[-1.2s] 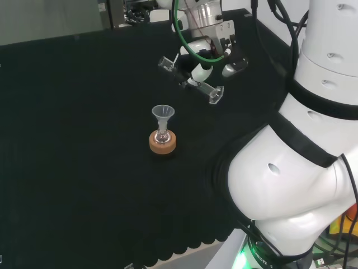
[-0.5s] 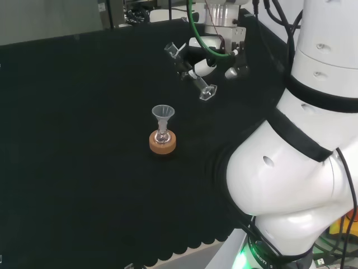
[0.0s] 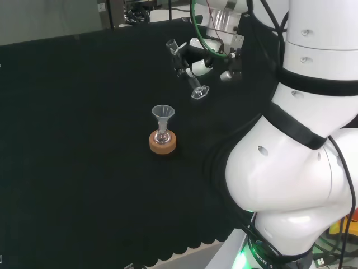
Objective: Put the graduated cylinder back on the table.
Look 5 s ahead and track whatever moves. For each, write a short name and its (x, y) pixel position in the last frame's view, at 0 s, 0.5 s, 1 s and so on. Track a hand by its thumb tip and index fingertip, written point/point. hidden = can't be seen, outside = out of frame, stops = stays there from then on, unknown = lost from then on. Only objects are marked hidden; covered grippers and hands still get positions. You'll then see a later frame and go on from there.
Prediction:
clear glass graduated cylinder: (186, 69) (179, 67) (179, 68) (182, 69) (182, 69) (182, 72) stops
five-fingered robot hand: (180, 73)/(172, 58) (173, 71)/(168, 58) (173, 71)/(169, 59) (177, 72)/(173, 61) (177, 72)/(174, 62) (176, 74)/(173, 64) (177, 77)/(173, 65) (179, 79)/(173, 63) (181, 74)/(176, 49) (190, 64)/(183, 35) (196, 53)/(184, 20)

